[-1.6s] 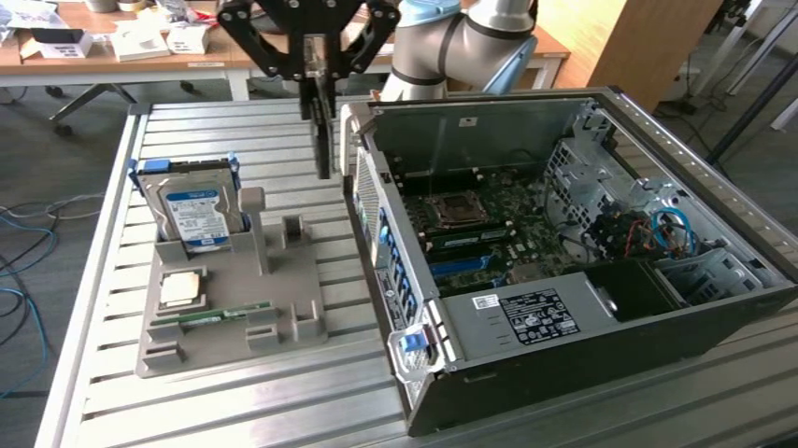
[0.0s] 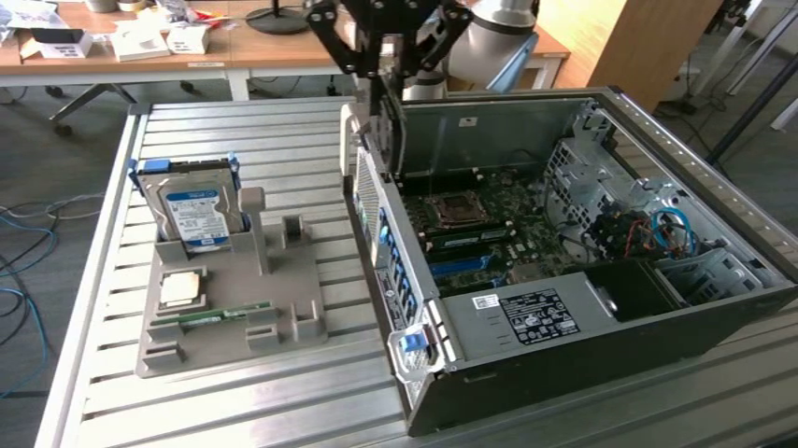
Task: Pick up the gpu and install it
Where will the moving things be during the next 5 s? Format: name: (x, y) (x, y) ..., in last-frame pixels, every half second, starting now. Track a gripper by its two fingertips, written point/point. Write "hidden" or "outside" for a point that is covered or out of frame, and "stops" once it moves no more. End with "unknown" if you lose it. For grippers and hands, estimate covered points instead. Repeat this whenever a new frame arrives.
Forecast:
graphics card: (390, 115) (416, 113) (441, 111) (466, 110) (488, 108) (506, 105) (523, 104) (539, 102) (555, 100) (574, 98) (588, 98)
gripper: (390, 109)/(372, 110) (413, 108)/(395, 109) (439, 106)/(422, 107) (465, 105)/(448, 105) (485, 103)/(470, 104) (505, 102)/(490, 103) (525, 101)/(510, 101) (543, 99)/(529, 100) (562, 98)/(548, 99) (579, 97)/(566, 97) (597, 96)/(583, 96)

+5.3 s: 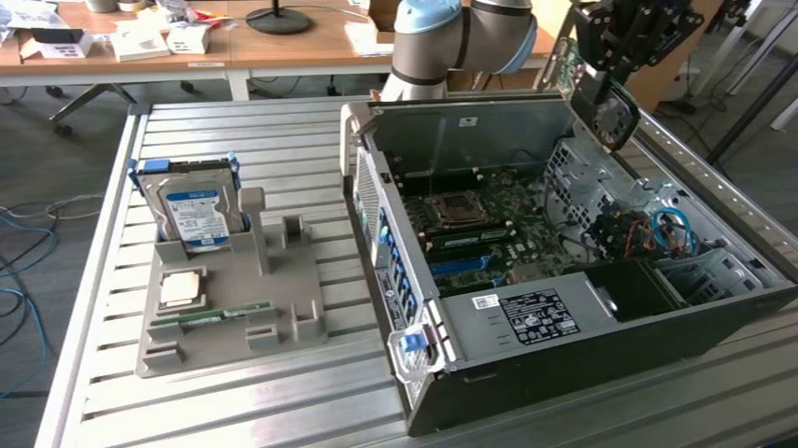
graphics card: (597, 97) (594, 100) (591, 103) (588, 106) (585, 109) (582, 114) (579, 119) (576, 125) stops
gripper: (604, 95)/(591, 96) (605, 95)/(592, 96) (602, 101)/(589, 101) (599, 108)/(586, 109) (595, 115)/(583, 115) (592, 121)/(580, 122) (589, 127)/(577, 128) (587, 133)/(574, 133) stops

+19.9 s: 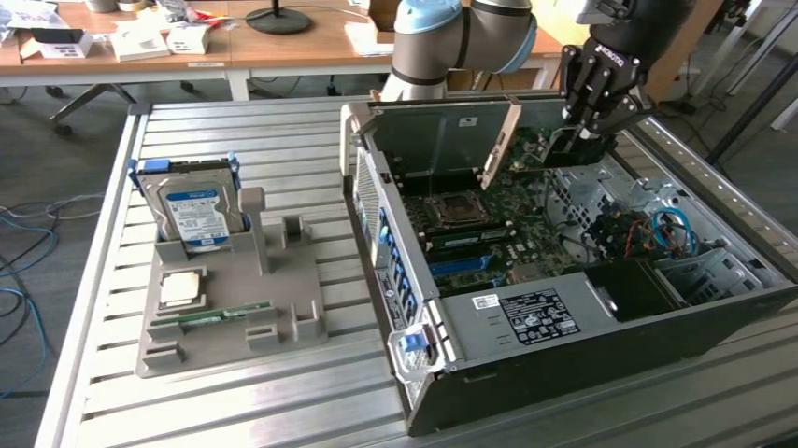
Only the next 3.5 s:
graphics card: (551, 147) (548, 147) (542, 147) (535, 148) (531, 149) stops
gripper: (565, 139)/(573, 148) (563, 140)/(570, 149) (557, 140)/(565, 149) (550, 141)/(557, 150) (545, 142)/(552, 151) stops

